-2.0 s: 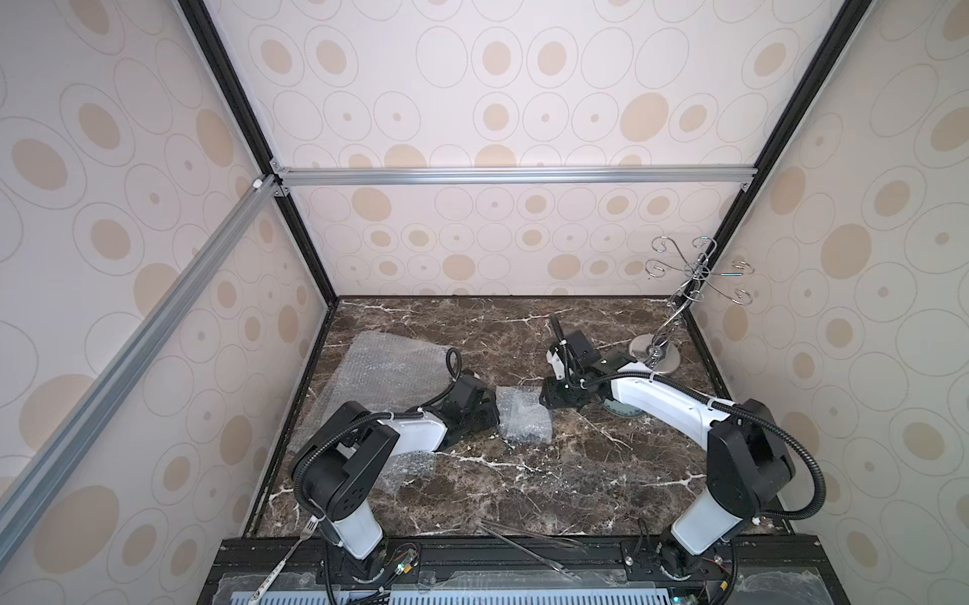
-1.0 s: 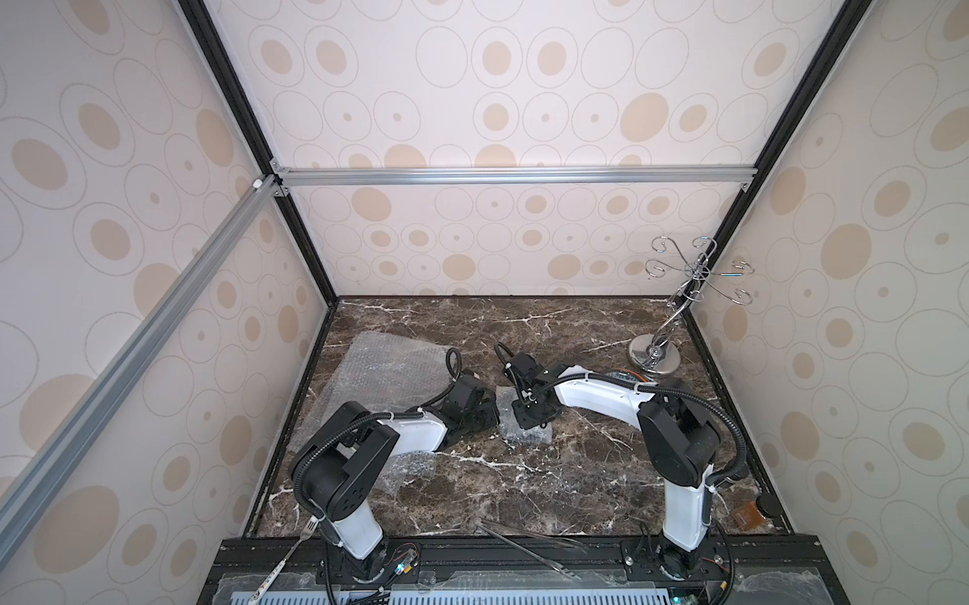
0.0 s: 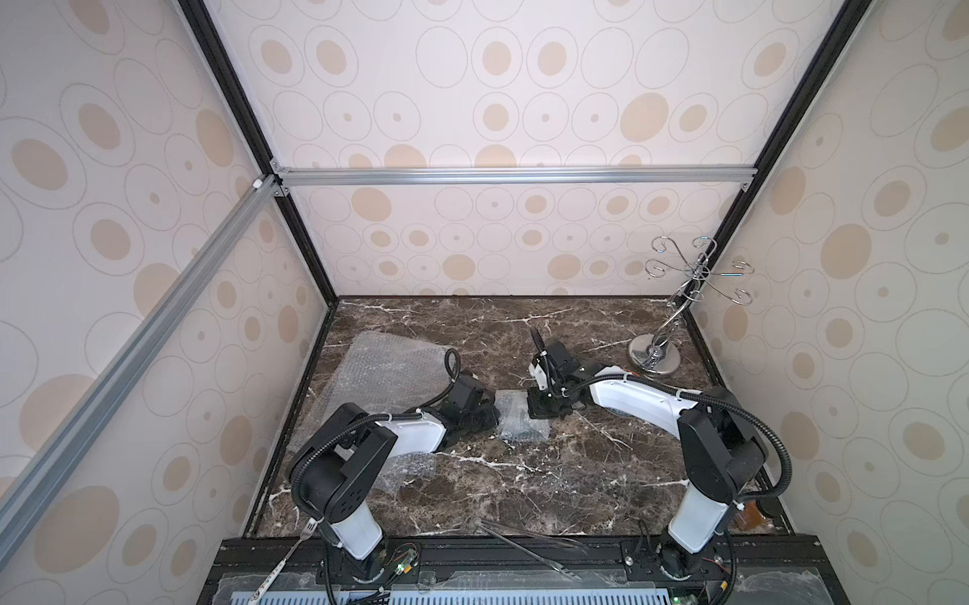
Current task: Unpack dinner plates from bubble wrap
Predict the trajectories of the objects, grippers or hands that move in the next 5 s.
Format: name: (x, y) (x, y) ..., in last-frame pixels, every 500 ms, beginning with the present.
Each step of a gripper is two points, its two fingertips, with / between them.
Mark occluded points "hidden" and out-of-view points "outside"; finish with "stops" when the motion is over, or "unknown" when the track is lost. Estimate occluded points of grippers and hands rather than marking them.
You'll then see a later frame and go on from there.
robot's right gripper: (529, 411)/(529, 411) (528, 413)/(528, 413) (528, 414)/(528, 414) (527, 417)/(527, 417) (524, 417)/(524, 417) (528, 413)/(528, 413) (525, 412)/(525, 412) (524, 412)/(524, 412) (512, 407)/(524, 407) (511, 405)/(524, 402) (503, 407)/(516, 402)

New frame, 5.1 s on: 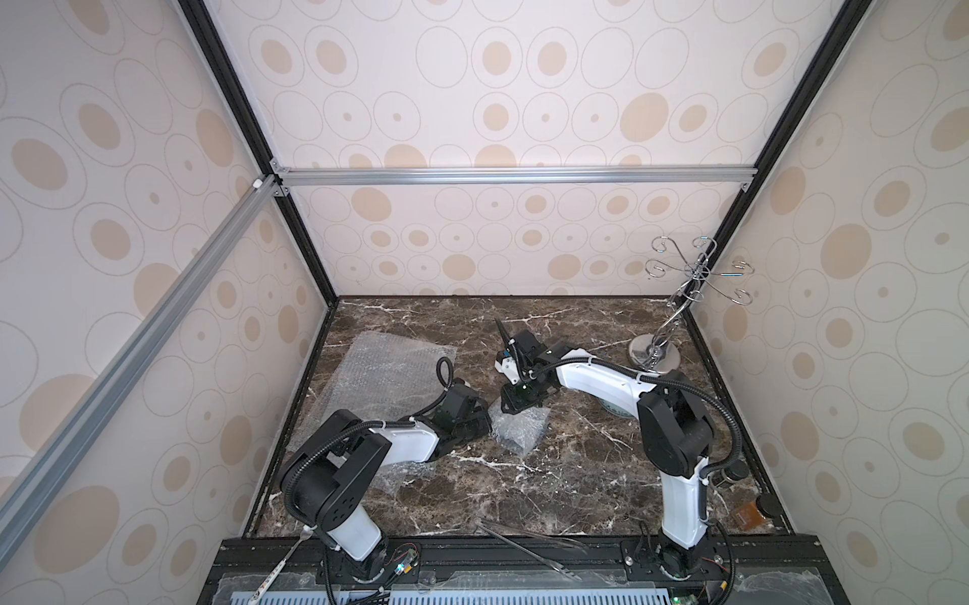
robot's right gripper: (502, 408)/(513, 404) (497, 415)/(507, 410) (501, 417)/(501, 417) (501, 412)/(501, 412) (508, 405)/(508, 405) (509, 407)/(509, 407) (512, 405)/(513, 405) (515, 401)/(515, 401) (515, 388)/(517, 388) (505, 415)/(517, 410) (506, 423)/(514, 419)

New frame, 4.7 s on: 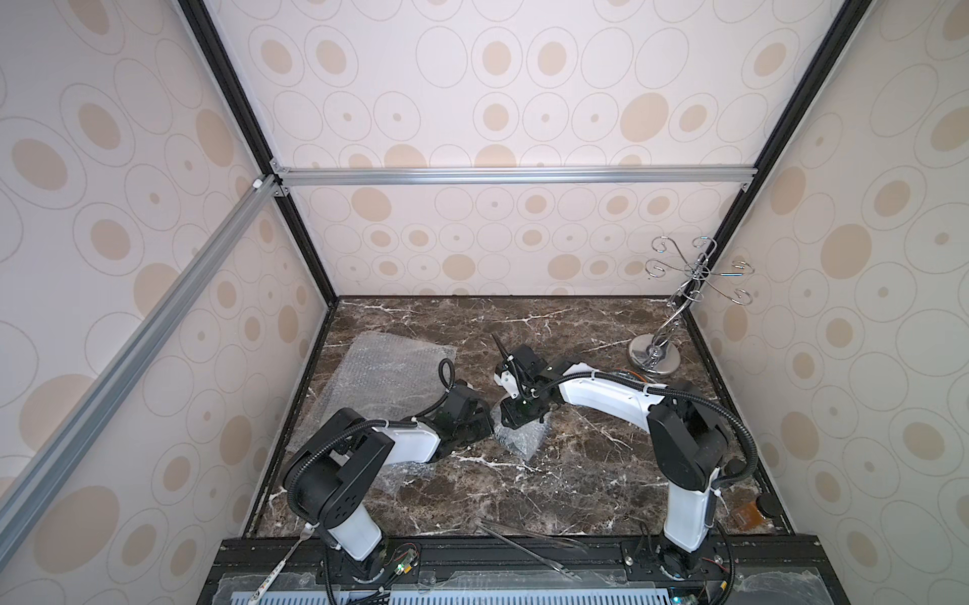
robot's right gripper: (502, 422)/(514, 416) (510, 420)/(510, 419) (512, 413)/(512, 413) (518, 405)/(518, 405) (533, 408)/(546, 405) (522, 420)/(538, 416) (494, 429)/(512, 420) (521, 430)/(521, 430) (534, 419)/(534, 419) (531, 420)/(531, 420) (521, 413)/(534, 408)

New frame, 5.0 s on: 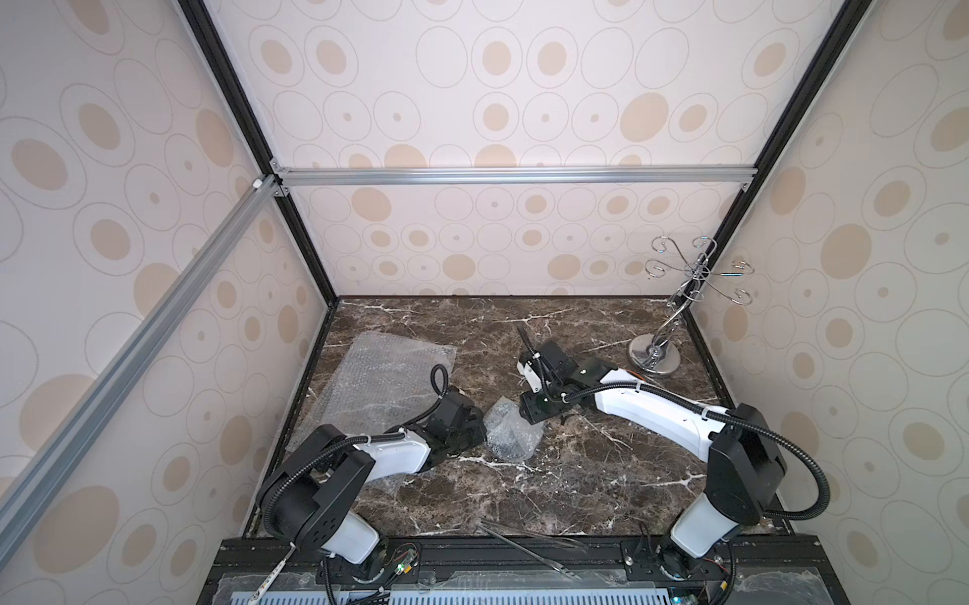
robot's left gripper: (483, 431)/(484, 430) (483, 431)/(484, 430) (483, 431)/(484, 430) (483, 431)/(484, 430) (484, 428)/(485, 428) (484, 429)/(485, 429) (479, 432)/(480, 431) (481, 431)/(482, 430) (477, 433)/(481, 431) (467, 435)/(487, 425) (480, 419)/(503, 414)
robot's right gripper: (521, 413)/(534, 408) (508, 428)/(522, 419) (500, 427)/(514, 419) (508, 425)/(508, 425) (507, 418)/(507, 418) (509, 413)/(509, 413) (512, 403)/(512, 403) (531, 396)/(544, 394) (510, 409)/(524, 403) (516, 436)/(530, 433) (548, 446)/(562, 444)

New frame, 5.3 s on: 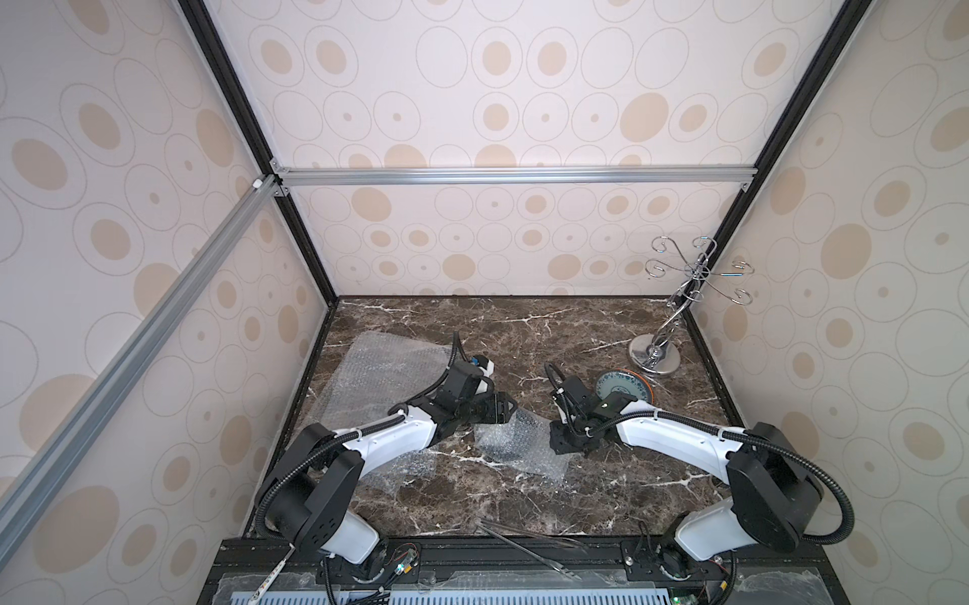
clear bubble wrap sheet: (524, 443) (525, 443) (525, 443) (525, 442) (531, 436) (538, 426) (545, 415) (538, 424) (535, 425) (532, 430) (532, 435)
dark dinner plate: (515, 436) (515, 436) (515, 436) (516, 434) (521, 428) (527, 419) (533, 410) (526, 420) (523, 422) stops
robot's left gripper: (494, 406)/(517, 407) (494, 411)/(516, 416) (496, 417)/(514, 422) (501, 422)/(509, 424) (514, 413)/(515, 413) (522, 391)/(523, 391) (514, 391)/(515, 391) (504, 411)/(507, 411) (497, 424)/(509, 425) (477, 425)/(495, 426) (484, 415)/(502, 415)
robot's right gripper: (551, 443)/(565, 442) (554, 431)/(567, 432) (557, 424)/(570, 425) (561, 425)/(573, 427) (572, 418)/(585, 420) (575, 403)/(587, 404) (575, 408)/(587, 408) (561, 392)/(573, 392) (534, 400)/(546, 398) (518, 445)/(530, 441) (526, 482)/(538, 477)

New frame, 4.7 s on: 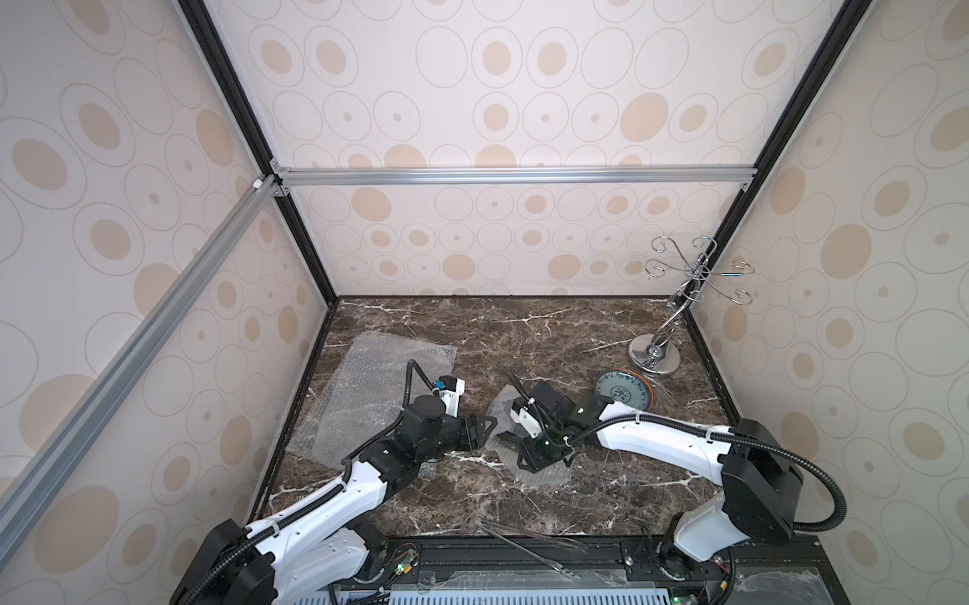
robot's left gripper: (477, 421)/(496, 421) (490, 417)/(506, 416) (503, 436)/(518, 435) (505, 446)/(524, 446) (514, 393)/(539, 397) (503, 397)/(528, 404) (497, 396)/(520, 403) (477, 401)/(498, 407) (455, 416)/(476, 419) (449, 430)/(471, 430) (431, 420)/(452, 415)
robot's right gripper: (518, 464)/(530, 459) (529, 483)/(541, 478) (542, 465)/(554, 462) (563, 462)/(575, 460) (570, 439)/(586, 438) (584, 446)/(609, 452) (581, 451)/(605, 457) (577, 451)/(601, 457) (555, 442)/(578, 443) (502, 435)/(525, 431) (469, 446)/(491, 439)

